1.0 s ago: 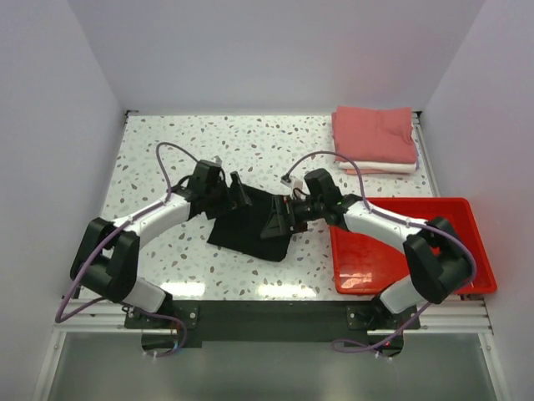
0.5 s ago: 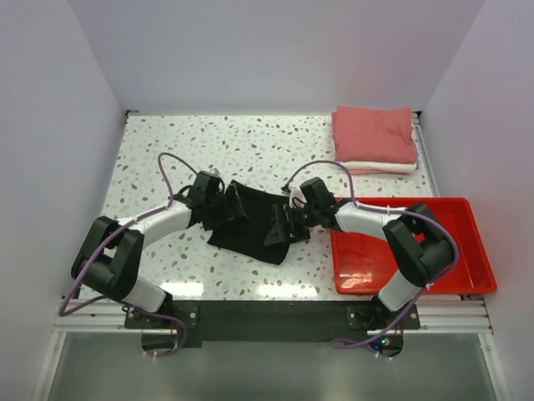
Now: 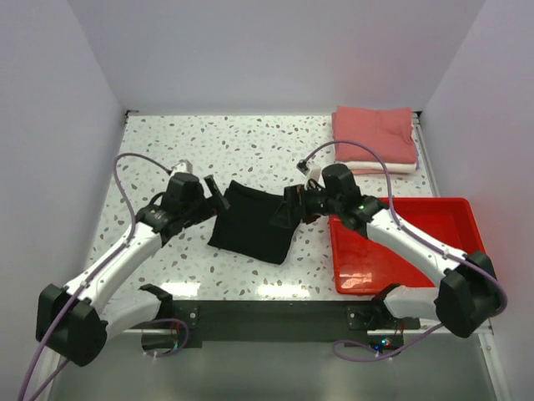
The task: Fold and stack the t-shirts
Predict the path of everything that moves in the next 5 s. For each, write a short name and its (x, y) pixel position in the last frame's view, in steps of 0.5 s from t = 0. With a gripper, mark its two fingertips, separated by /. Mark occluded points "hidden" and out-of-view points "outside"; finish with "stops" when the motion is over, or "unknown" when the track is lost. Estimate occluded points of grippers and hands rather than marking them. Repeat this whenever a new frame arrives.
folded black t-shirt: (253, 223) (253, 223) (253, 223) (251, 222) (248, 215) (265, 197) (298, 162) (324, 134) (332, 125) (337, 118) (339, 115)
robot's left gripper: (203, 215)/(228, 204) (189, 219)/(215, 206) (188, 224)/(214, 211) (186, 227)/(212, 214) (184, 229)/(210, 215) (175, 233)/(201, 218) (165, 236)/(192, 219) (146, 233)/(172, 211) (144, 232)/(170, 211) (146, 232)/(172, 210) (150, 231)/(176, 210)
robot's right gripper: (271, 221)/(289, 215) (277, 223)/(300, 222) (277, 230)/(302, 231) (274, 227)/(290, 228) (273, 213)/(275, 213) (286, 180)/(287, 179) (315, 138)/(316, 136) (334, 114)/(336, 112) (339, 101)/(340, 100) (345, 95)/(347, 94) (348, 93)/(350, 91)

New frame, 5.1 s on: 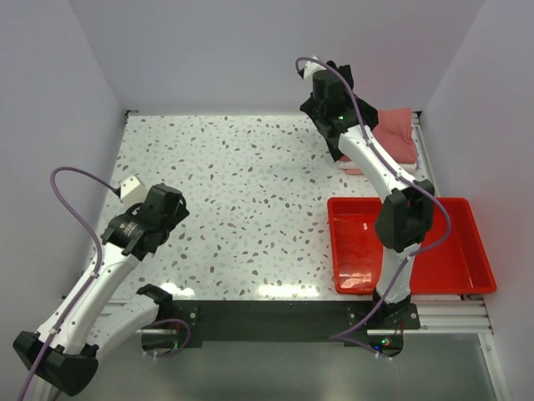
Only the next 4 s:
folded black t-shirt: (340, 115) (351, 120) (359, 125) (365, 128) stops
robot's left gripper: (151, 231)/(177, 210) (153, 230)/(179, 209) (155, 230)/(181, 210) (156, 230)/(182, 210) (156, 229)/(182, 210) (156, 229)/(182, 210) (155, 228)/(181, 208) (154, 218)/(180, 198) (153, 226)/(178, 206)
robot's right gripper: (349, 92)/(351, 91) (365, 95)/(367, 94) (381, 103)/(383, 102) (390, 110)/(392, 109) (394, 114)/(396, 113) (386, 119)/(413, 112) (380, 116)/(408, 112) (358, 118)/(390, 121) (353, 184)/(382, 190)

